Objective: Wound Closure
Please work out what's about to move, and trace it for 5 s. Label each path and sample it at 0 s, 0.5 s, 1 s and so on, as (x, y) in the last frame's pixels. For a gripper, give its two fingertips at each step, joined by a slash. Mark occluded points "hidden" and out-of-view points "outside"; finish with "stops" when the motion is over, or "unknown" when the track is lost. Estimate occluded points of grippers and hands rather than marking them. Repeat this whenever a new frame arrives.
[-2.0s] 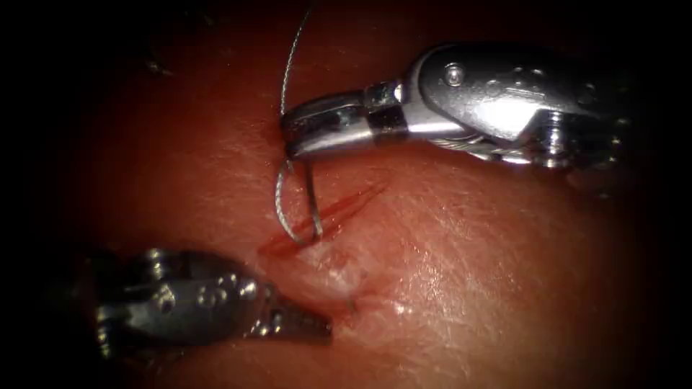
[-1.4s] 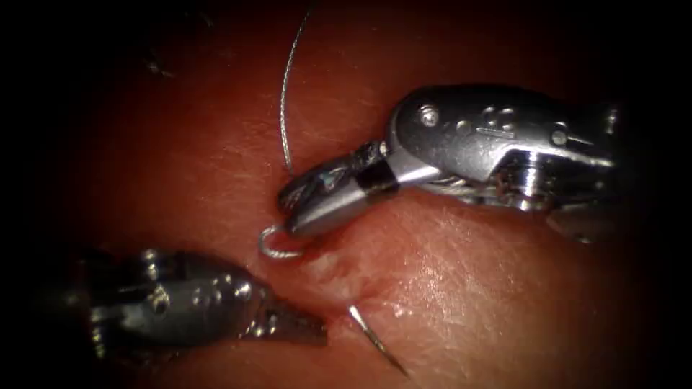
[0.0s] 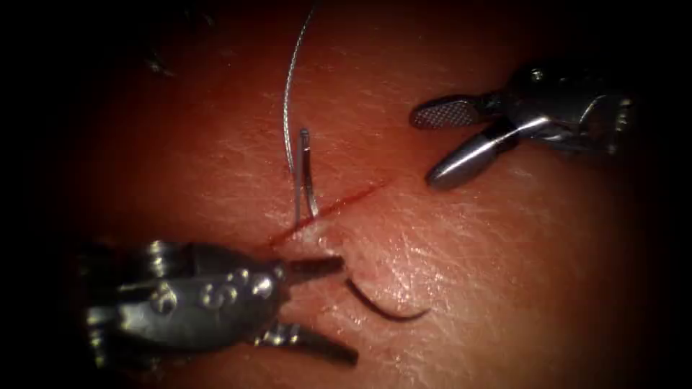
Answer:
curved suture needle: (337, 251) (339, 250) (354, 276) (412, 349) (441, 365) (344, 86) (235, 19) (221, 20) (217, 38) (207, 122) (159, 149)
braided suture thread: (294, 135) (294, 135) (292, 135) (297, 152) (301, 153) (309, 151) (290, 141) (289, 145) (289, 153) (290, 161) (278, 158)
left gripper: (344, 264)/(357, 359) (395, 270)/(411, 339) (416, 285)/(425, 310) (465, 345)/(476, 370) outside (425, 138)/(435, 172) (301, 7)/(310, 26) (283, 12)/(292, 33) (282, 39)/(291, 71) (274, 158)/(282, 197) (220, 192)/(225, 233)
right gripper: (411, 118)/(428, 182) (402, 124)/(418, 189) (394, 123)/(408, 190) (392, 123)/(407, 190) (390, 124)/(405, 191) (398, 135)/(412, 206) (364, 182)/(383, 262) (327, 244)/(341, 308) (335, 273)/(340, 294) (482, 327)/(488, 345) (434, 273)/(446, 339)

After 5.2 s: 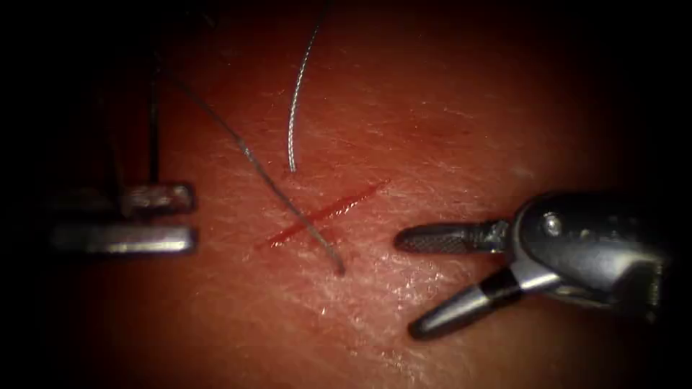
curved suture needle: (135, 155) (132, 157) (132, 158) (137, 163) (156, 178) (207, 203) (165, 173) (104, 148) (106, 149) (107, 151) (128, 166)
braided suture thread: (272, 157) (271, 157) (270, 159) (272, 163) (286, 197) (324, 213) (312, 189) (283, 171) (275, 172) (278, 169) (305, 188)
left gripper: (194, 197)/(197, 239) (189, 203)/(191, 248) (189, 205)/(190, 250) (196, 210)/(198, 255) (221, 228)/(223, 273) (250, 254)/(252, 300) (171, 212)/(172, 255) (89, 173)/(90, 213) (91, 174)/(93, 215) (91, 176)/(92, 218) (111, 209)/(110, 257)
right gripper: (395, 241)/(410, 331) (316, 234)/(325, 313) (300, 257)/(303, 287) (318, 277)/(321, 296) (365, 344)/(371, 365) outside (435, 297)/(476, 388) (383, 278)/(403, 372) (316, 227)/(322, 317) (337, 243)/(338, 263) (381, 341)/(386, 349)

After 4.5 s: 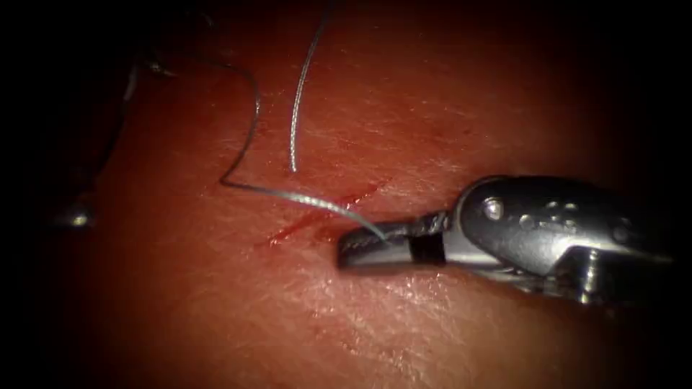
curved suture needle: (107, 151) (128, 166) (157, 190) (159, 194) hidden hidden (67, 108) (80, 108) (90, 108) hidden hidden
braided suture thread: (278, 169) (305, 188) (348, 202) (351, 202) (292, 205) (249, 205) (222, 192) (240, 200) (254, 205) (253, 205) (248, 203)
left gripper: (91, 176)/(92, 218) (111, 209)/(110, 257) (130, 261)/(126, 318) (123, 274)/(118, 331) outside outside outside outside outside outside outside
right gripper: (337, 243)/(338, 263) (381, 341)/(386, 349) outside outside (460, 287)/(474, 388) (354, 237)/(362, 333) (308, 283)/(310, 305) outside outside outside (425, 289)/(440, 379)

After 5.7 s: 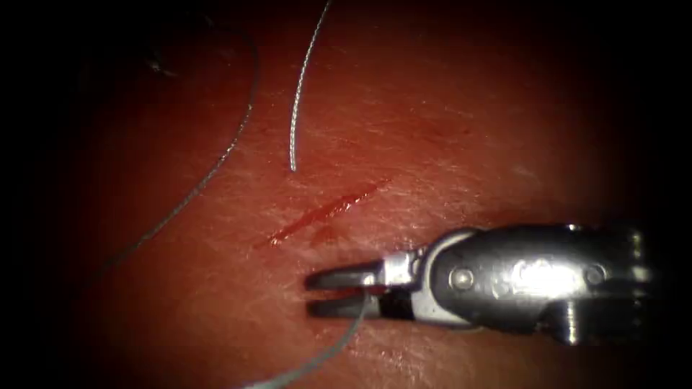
right gripper: (305, 282)/(307, 309) (340, 327)/(344, 347) outside (482, 361)/(503, 388) (449, 325)/(464, 371) (370, 303)/(377, 338) (303, 288)/(304, 313) (317, 317)/(321, 341) outside (405, 257)/(414, 364) (363, 253)/(367, 351)

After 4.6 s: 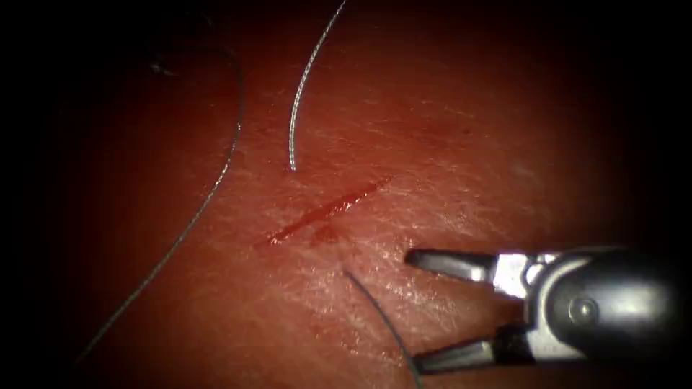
braided suture thread: (244, 202) (244, 202) (239, 202) (237, 200) (240, 200) (234, 217) (238, 221) (243, 207) (247, 198) stops
right gripper: (405, 257)/(414, 364) (347, 252)/(350, 346) (349, 304)/(351, 326) (354, 298)/(359, 346) (345, 256)/(355, 352) (334, 281)/(338, 317) (336, 296)/(339, 317) outside (450, 388)/(460, 388) (409, 323)/(421, 361) (338, 253)/(348, 321)

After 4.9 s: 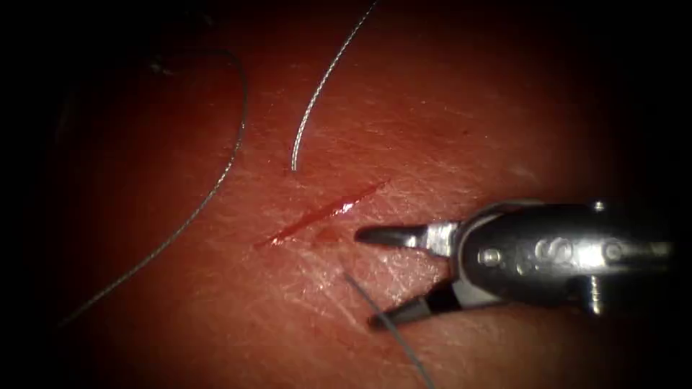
right gripper: (355, 234)/(369, 323) (313, 295)/(316, 320) (327, 303)/(330, 324) outside outside (376, 259)/(391, 353) (361, 273)/(372, 343) (335, 296)/(340, 325) (356, 366)/(360, 376) (415, 361)/(427, 388) (481, 334)/(502, 388)

